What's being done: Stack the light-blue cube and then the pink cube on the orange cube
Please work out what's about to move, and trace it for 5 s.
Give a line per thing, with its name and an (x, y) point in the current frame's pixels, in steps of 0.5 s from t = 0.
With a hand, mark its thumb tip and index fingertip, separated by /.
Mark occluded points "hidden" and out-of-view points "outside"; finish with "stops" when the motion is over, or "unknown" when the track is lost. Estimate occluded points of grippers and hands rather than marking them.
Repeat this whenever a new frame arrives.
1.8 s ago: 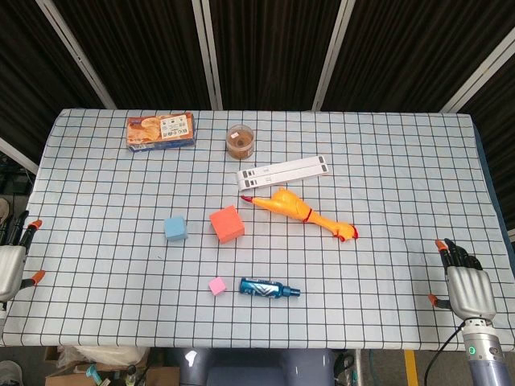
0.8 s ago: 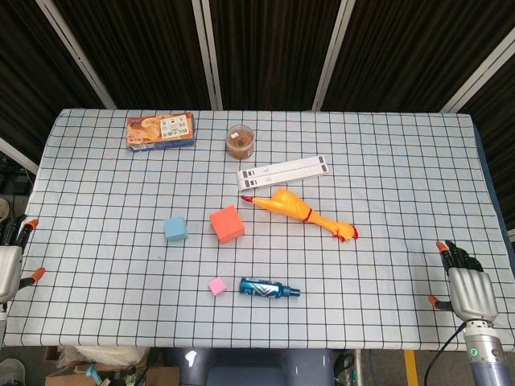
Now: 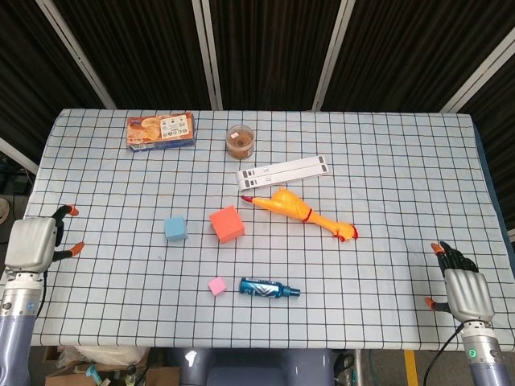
left hand: (83, 244)/(77, 213) (100, 238)/(97, 199) (139, 246)/(141, 209) (149, 249)/(146, 212) (155, 242)/(149, 210) (169, 246)/(164, 213) (172, 244)/(167, 214) (174, 243)/(170, 215) (172, 242)/(168, 220) (175, 242)/(171, 219) (178, 241)/(174, 218)
right hand: (426, 298)/(432, 244) (423, 302)/(428, 247) (419, 302)/(423, 247) (421, 302)/(426, 248) (420, 302)/(425, 248) (418, 303)/(421, 249) (418, 303)/(422, 249) stops

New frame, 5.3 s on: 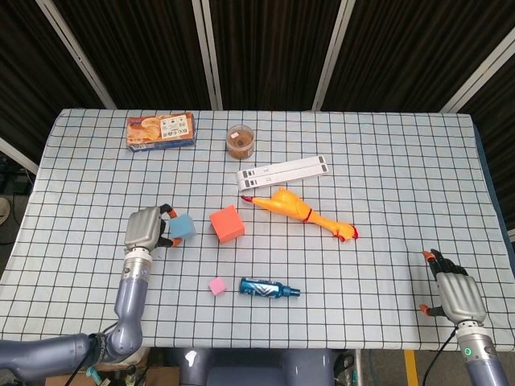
light-blue cube: (182, 228) (185, 211) (203, 202) (210, 212) (214, 215) (215, 215) (217, 215) (222, 216) stops
left hand: (179, 240)/(175, 217) (183, 224)/(177, 200) (200, 216)/(195, 191) (207, 225)/(201, 200) (211, 228)/(207, 203) (214, 228)/(208, 203) (216, 229)/(209, 204) (220, 230)/(214, 204) (221, 232)/(215, 207) stops

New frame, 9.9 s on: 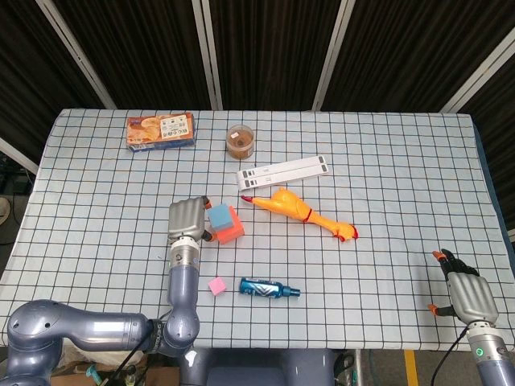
left hand: (216, 236)/(210, 208) (217, 237)/(211, 209) (219, 237)/(213, 211) (216, 237)/(210, 213) (214, 236)/(208, 212) (196, 234)/(194, 208) (204, 252)/(215, 226) (212, 278)/(233, 256) (208, 290)/(231, 270) (205, 294)/(229, 275) (206, 295)/(231, 277)

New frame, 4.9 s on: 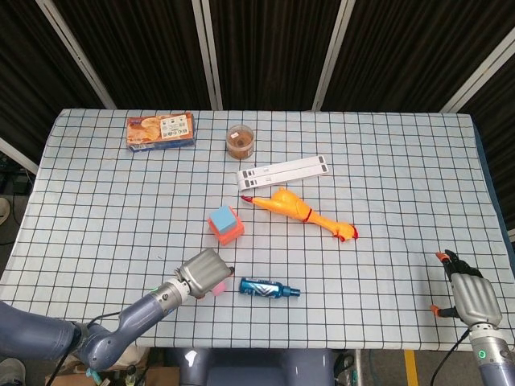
pink cube: (217, 286) (217, 286) (217, 286) (217, 286) (218, 286) (218, 286) (217, 284) (218, 276) (222, 259) (224, 231) (219, 214)
left hand: (205, 295)/(230, 277) (208, 295)/(233, 277) (210, 295)/(233, 277) (211, 295)/(231, 278) (211, 294)/(228, 278) (211, 293)/(226, 279) (211, 291)/(225, 277) (212, 283)/(226, 269) (215, 265)/(229, 251) (217, 236)/(234, 221) (211, 221)/(228, 205)

